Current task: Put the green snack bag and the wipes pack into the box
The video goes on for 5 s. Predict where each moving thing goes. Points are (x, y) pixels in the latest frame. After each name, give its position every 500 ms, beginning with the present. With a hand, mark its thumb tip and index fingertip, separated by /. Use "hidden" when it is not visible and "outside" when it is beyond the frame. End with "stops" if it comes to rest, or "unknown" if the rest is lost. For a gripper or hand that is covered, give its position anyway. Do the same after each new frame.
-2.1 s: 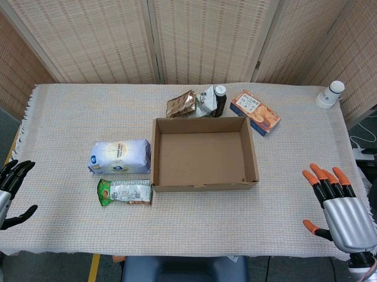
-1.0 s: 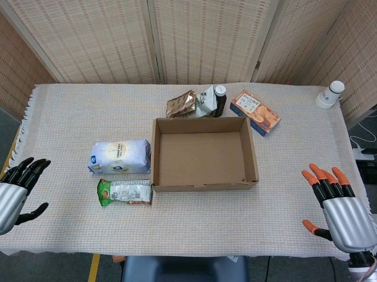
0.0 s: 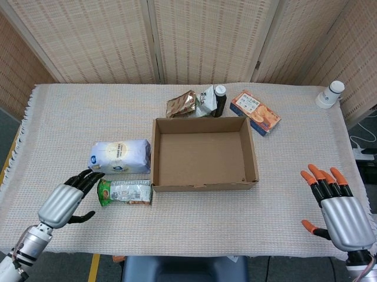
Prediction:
green snack bag: (124, 192) (124, 192) (124, 192) (124, 192) (125, 192) (126, 193) (124, 195) (129, 187) (162, 165) (196, 159) (203, 163)
left robot hand: (94, 212)/(104, 174) (109, 208)/(121, 174) (111, 209)/(125, 177) (116, 206)/(130, 176) (118, 203)/(130, 177) (116, 202)/(126, 182) (111, 204)/(121, 184) (110, 198)/(124, 175) (141, 177)/(155, 152) (180, 166)/(194, 140) (193, 162)/(208, 128)
right robot hand: (302, 221)/(302, 172) (305, 219)/(304, 170) (305, 218)/(305, 169) (308, 216)/(309, 167) (310, 215)/(312, 166) (310, 215)/(312, 166) (310, 215)/(311, 166) (309, 216)/(310, 167) (311, 215)/(313, 166) (315, 214)/(318, 164) (318, 212)/(322, 163)

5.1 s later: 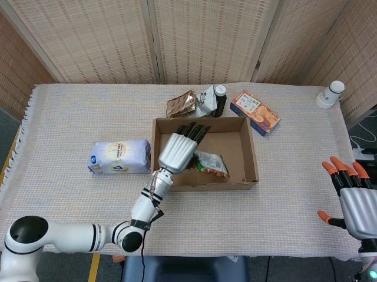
green snack bag: (204, 163) (194, 174) stops
pale blue wipes pack: (120, 156) (120, 156) (120, 156) (120, 156) (120, 156) (121, 153) (124, 139) (147, 124) (193, 133) (205, 148) (197, 146)
left robot hand: (195, 161)/(210, 126) (167, 158)/(181, 124) (125, 166)/(139, 132) (117, 167)/(128, 136) (109, 168)/(120, 138) (109, 168)/(118, 138) (110, 152)/(119, 124) (125, 139)/(140, 107) (168, 148)/(185, 116) (180, 161)/(197, 128) (149, 149)/(163, 110)
right robot hand: (318, 211)/(323, 163) (316, 213)/(319, 164) (313, 213)/(316, 164) (313, 213)/(316, 164) (313, 213)/(316, 165) (314, 213)/(316, 165) (313, 213)/(315, 164) (312, 213)/(314, 164) (316, 213)/(319, 164) (320, 214)/(324, 165) (315, 215)/(318, 166)

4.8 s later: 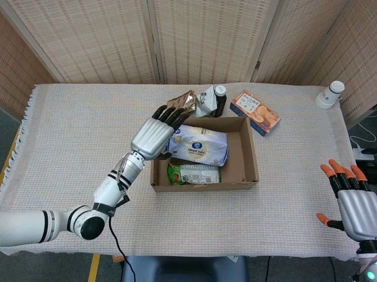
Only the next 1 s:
left robot hand: (171, 154)/(189, 115) (105, 140)/(110, 100) (53, 173)/(55, 131)
right robot hand: (318, 214)/(322, 166) (310, 217)/(312, 168) (307, 219)/(307, 170)

